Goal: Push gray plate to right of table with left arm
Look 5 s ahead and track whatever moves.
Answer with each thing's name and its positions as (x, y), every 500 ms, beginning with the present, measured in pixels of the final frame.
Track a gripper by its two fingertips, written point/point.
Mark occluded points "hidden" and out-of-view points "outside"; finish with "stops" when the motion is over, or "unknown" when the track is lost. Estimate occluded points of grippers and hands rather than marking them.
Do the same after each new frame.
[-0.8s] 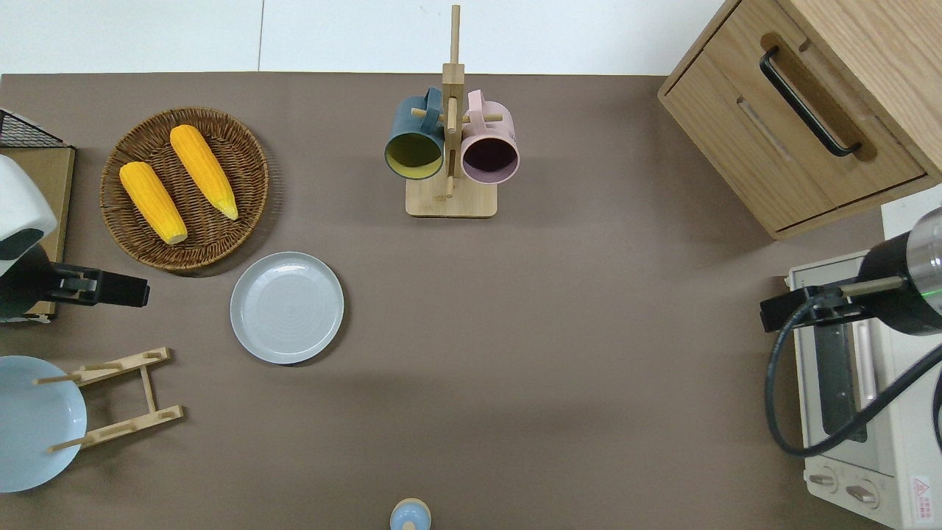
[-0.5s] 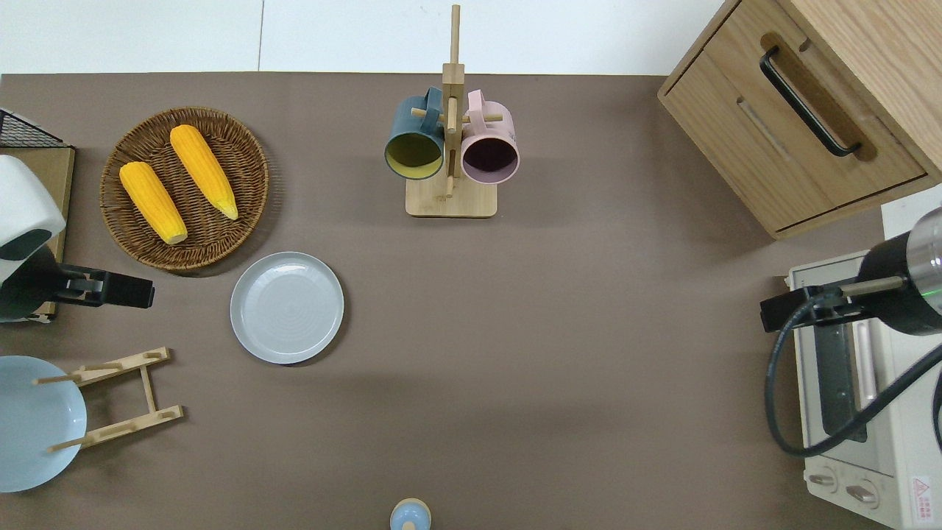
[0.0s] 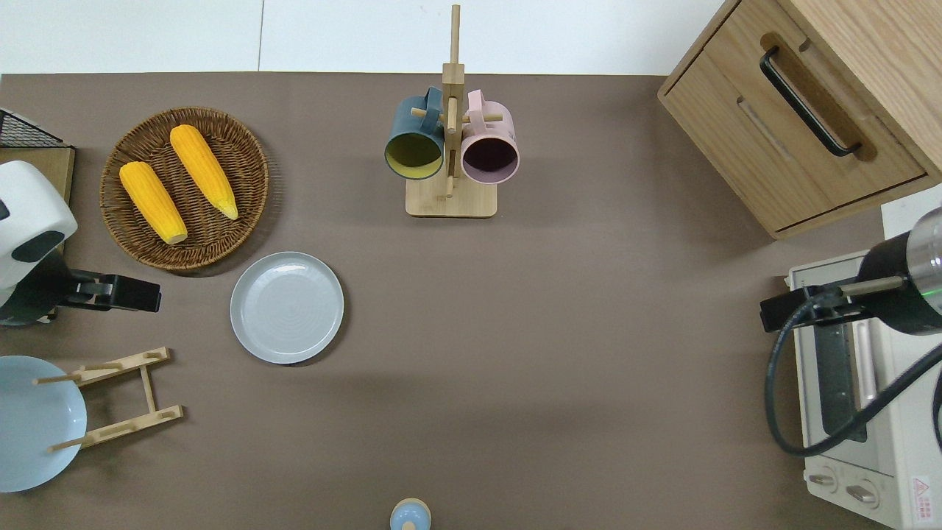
gray plate: (287, 308) (287, 308) (287, 308) (287, 308) (287, 308) (287, 308) (287, 308) (306, 315) (381, 326) (459, 337) (533, 347)
robot's left gripper: (153, 303)/(73, 296) (177, 303)/(101, 299) (211, 298)/(146, 295) (235, 306)/(176, 305) (253, 312)/(200, 311) (253, 316)/(218, 316) (236, 313)/(234, 313) (253, 317)/(253, 317) (322, 328)/(321, 328) (397, 356)/(397, 356) (481, 363)/(480, 363)

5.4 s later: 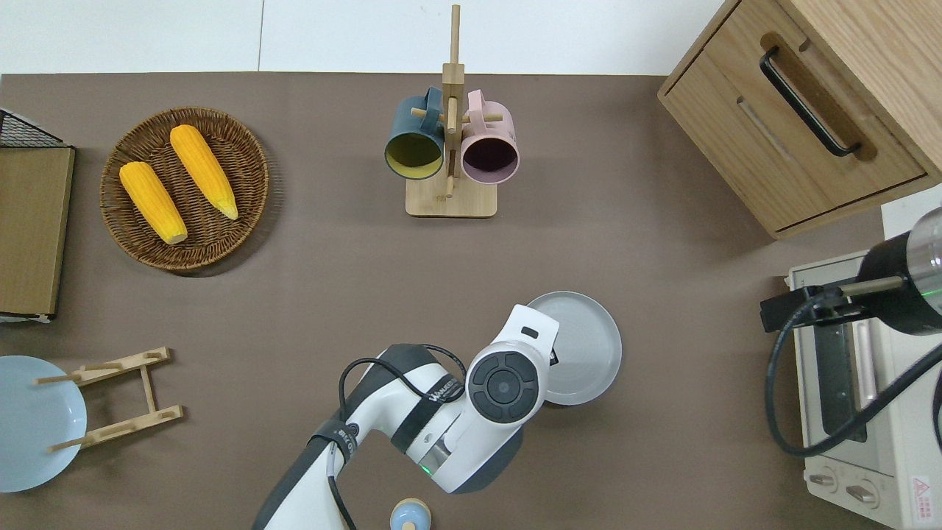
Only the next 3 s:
gray plate: (567, 347) (586, 350) stops
robot's left gripper: (514, 365)/(513, 365) (533, 367)/(530, 369) (539, 359)/(501, 372) (490, 335)/(435, 346) (395, 311)/(335, 315) (280, 284)/(212, 282) (186, 271)/(114, 262)

